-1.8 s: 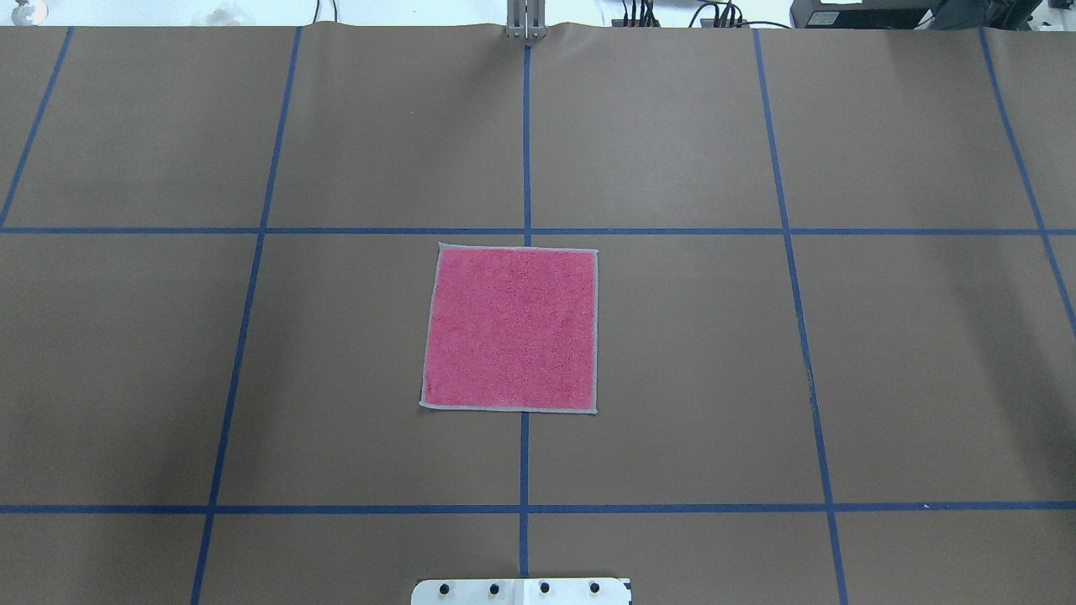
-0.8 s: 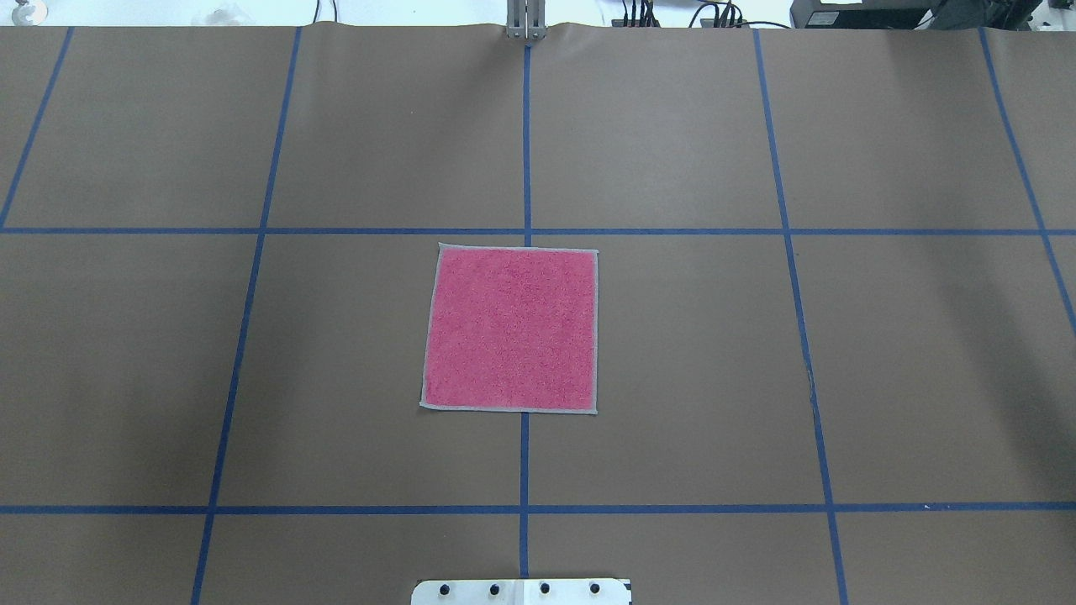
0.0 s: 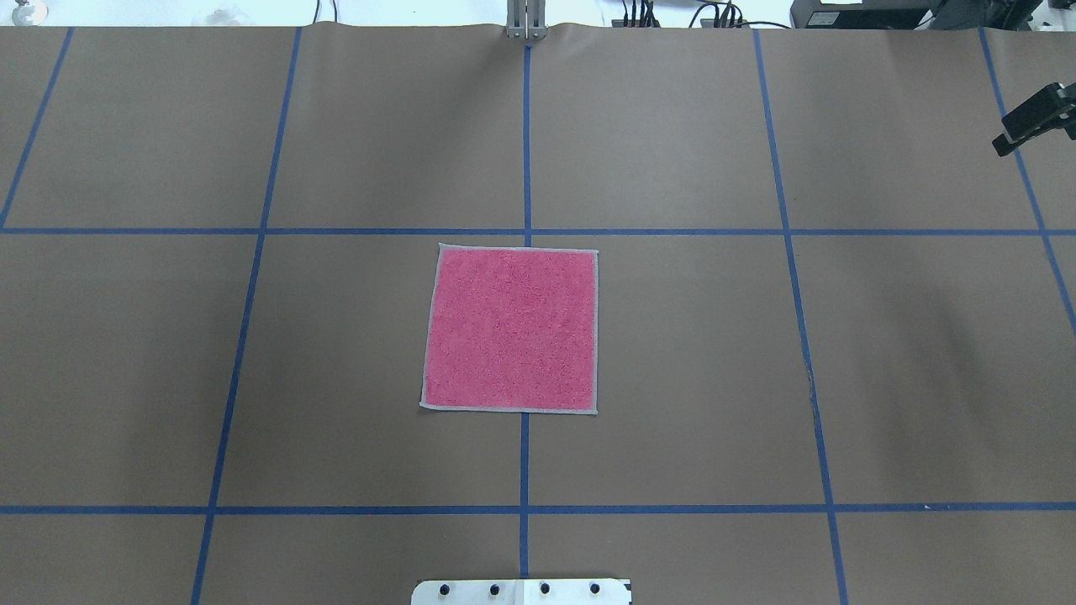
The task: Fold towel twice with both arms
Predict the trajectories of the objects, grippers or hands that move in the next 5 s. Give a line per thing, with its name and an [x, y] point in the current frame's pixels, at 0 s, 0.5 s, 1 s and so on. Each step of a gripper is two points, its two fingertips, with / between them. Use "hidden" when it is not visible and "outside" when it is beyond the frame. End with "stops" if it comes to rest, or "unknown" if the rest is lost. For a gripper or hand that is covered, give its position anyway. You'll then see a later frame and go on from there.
robot's left gripper: outside [32, 159]/[97, 166] [180, 227]/[243, 221] [320, 306]/[380, 283] [375, 369]/[436, 347] [401, 398]/[461, 380] [412, 398]/[466, 382] [413, 399]/[463, 384] [413, 400]/[459, 386] [416, 400]/[455, 389] [421, 399]/[449, 391]
robot's right gripper: [1003, 149]/[1070, 133] [966, 151]/[1030, 137] [911, 165]/[971, 157] [852, 175]/[909, 175] [818, 187]/[875, 193] [804, 199]/[860, 203] [799, 205]/[854, 208] stops

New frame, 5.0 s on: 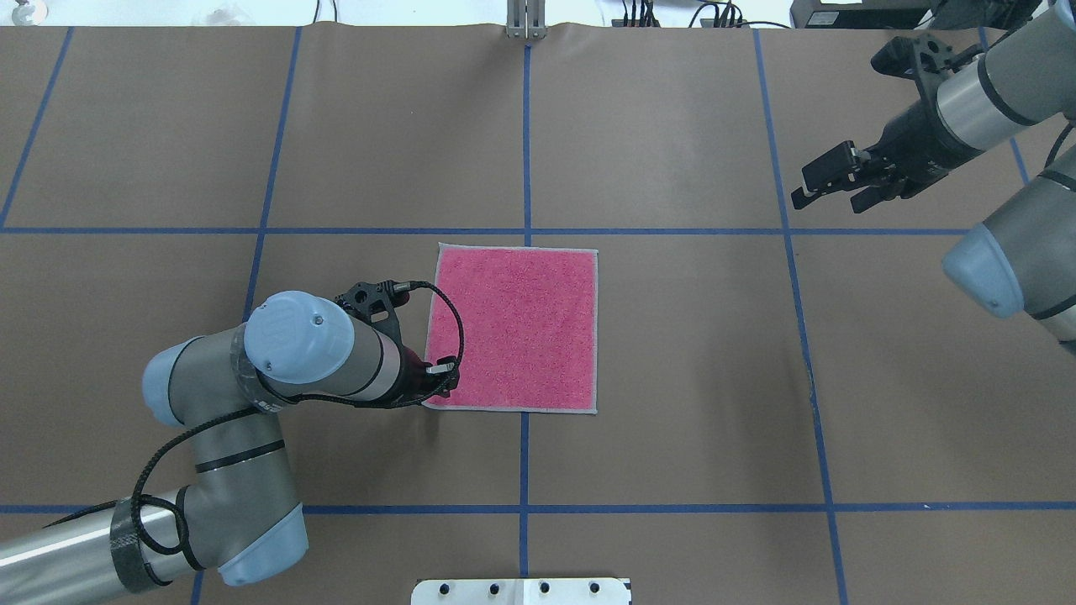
pink and gray towel: [511, 329] [512, 329] [513, 327] [515, 322] [518, 318] [521, 314] stops
robot's left gripper: [422, 399]/[449, 392] [436, 396]/[438, 395] [440, 391]/[440, 391] [435, 372]/[436, 372] [440, 351]/[440, 351] [437, 334]/[437, 334] [434, 318]/[435, 318] stops
robot's right gripper: [796, 204]/[851, 207] [795, 205]/[851, 209] [777, 220]/[833, 225] [699, 244]/[758, 258] [644, 269]/[705, 287] [622, 284]/[683, 304] [606, 300]/[667, 321] [579, 339]/[637, 370] [555, 358]/[602, 405] [556, 357]/[595, 408] [540, 369]/[577, 421]

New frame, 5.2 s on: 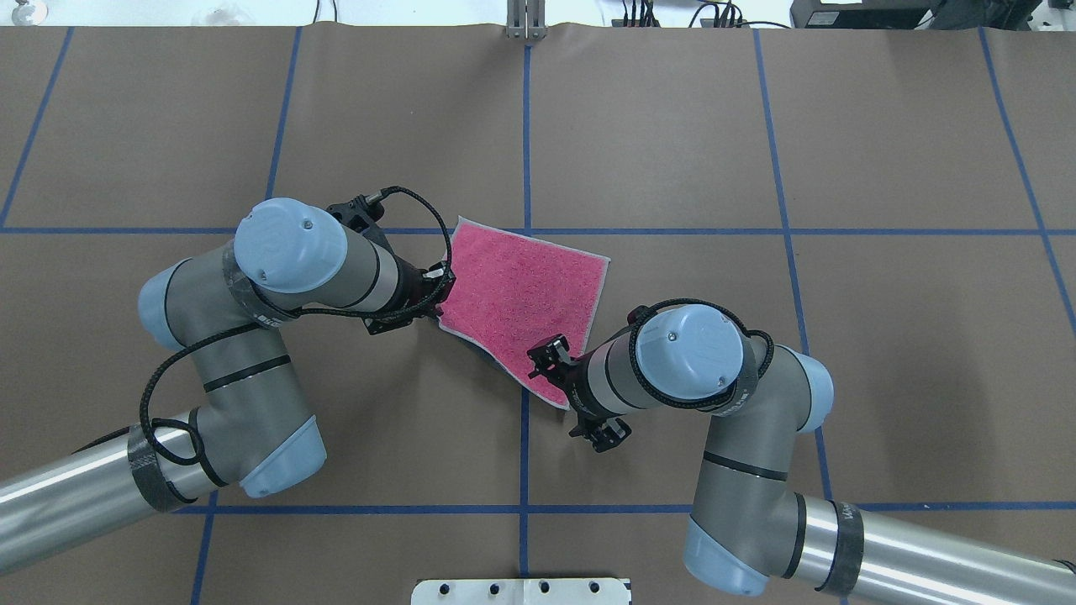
pink and gray towel: [523, 306] [523, 306] [523, 306] [523, 306] [523, 306] [522, 300] [519, 290] [518, 280] stops
robot's left gripper: [437, 312]/[438, 311] [437, 311]/[437, 311] [437, 312]/[437, 311] [437, 312]/[437, 312] [439, 311]/[439, 311] [443, 310]/[443, 309] [438, 289]/[439, 288] [448, 260]/[449, 260] [447, 251]/[447, 251] [445, 245]/[445, 244] [450, 240]/[451, 239]
robot's right gripper: [537, 375]/[575, 428] [538, 385]/[575, 436] [544, 390]/[568, 425] [556, 404]/[559, 409] [557, 401]/[557, 402] [562, 374]/[563, 375] [576, 339]/[577, 340] [590, 297]/[590, 298] [589, 267]/[590, 268] [594, 258]/[595, 260] [590, 255]/[591, 256]

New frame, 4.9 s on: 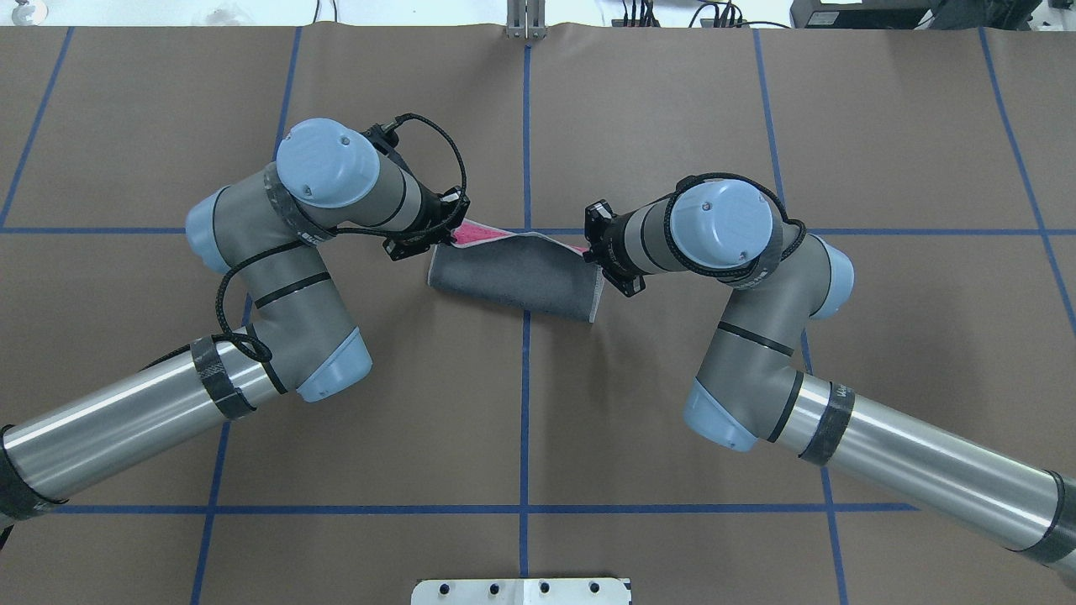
robot's left gripper: [450, 240]/[450, 240] [450, 240]/[450, 239] [448, 242]/[464, 230] [429, 246]/[476, 210] [401, 206]/[448, 166] [353, 167]/[402, 124] [336, 163]/[385, 119] [334, 165]/[382, 121] stops
robot's right gripper: [591, 256]/[592, 257] [590, 254]/[591, 255] [590, 238]/[598, 255] [589, 209]/[614, 263] [583, 223]/[614, 277] [587, 264]/[623, 315] [574, 296]/[615, 341] [573, 288]/[613, 331] [573, 287]/[611, 327] [576, 293]/[601, 318] [584, 303]/[585, 305]

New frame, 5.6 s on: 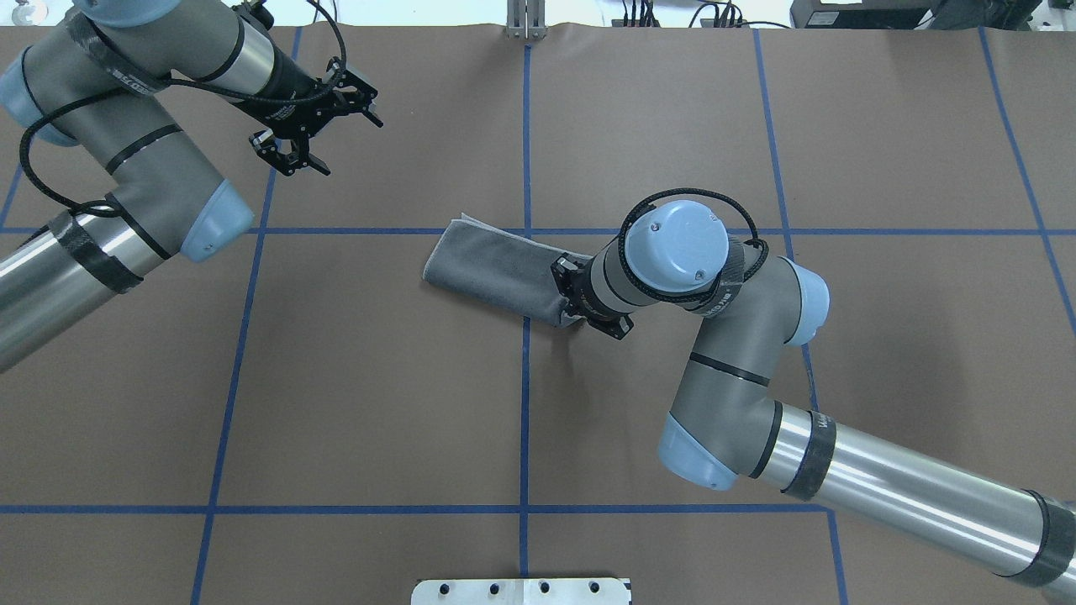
pink and gray towel: [509, 272] [494, 300] [486, 353] [481, 366] [477, 376] stops
robot's left gripper: [329, 170]/[377, 127] [324, 173]/[372, 129] [315, 178]/[363, 135] [314, 180]/[362, 137] [326, 187]/[375, 143] [396, 259]/[443, 215] [452, 346]/[499, 303] [449, 372]/[496, 331] [444, 375]/[491, 335] [438, 378]/[485, 338] [435, 378]/[482, 338]
robot's right gripper: [573, 310]/[573, 310] [536, 357]/[536, 357] [485, 417]/[485, 417] [445, 417]/[460, 428] [452, 334]/[503, 376] [567, 243]/[623, 279] [629, 207]/[685, 237] stops

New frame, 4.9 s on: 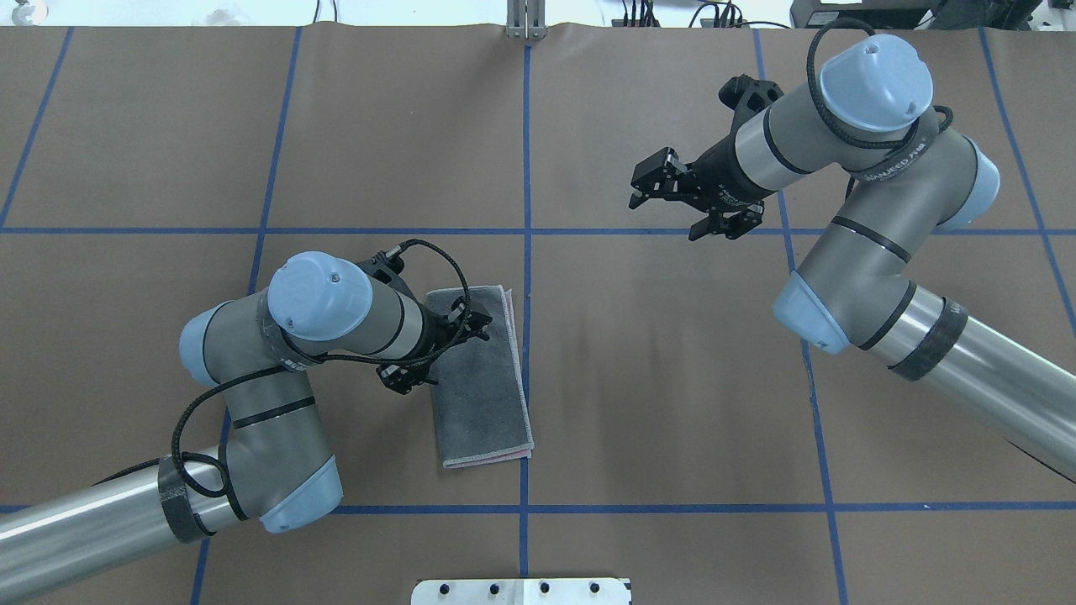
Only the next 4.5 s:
robot's left gripper: [437, 378]/[484, 338] [421, 390]/[469, 350] [429, 448]/[482, 408] [433, 485]/[489, 446] [432, 486]/[487, 448] [437, 482]/[481, 451] [441, 479]/[477, 454] [445, 476]/[473, 457] [461, 464]/[461, 463] [472, 459]/[473, 458]

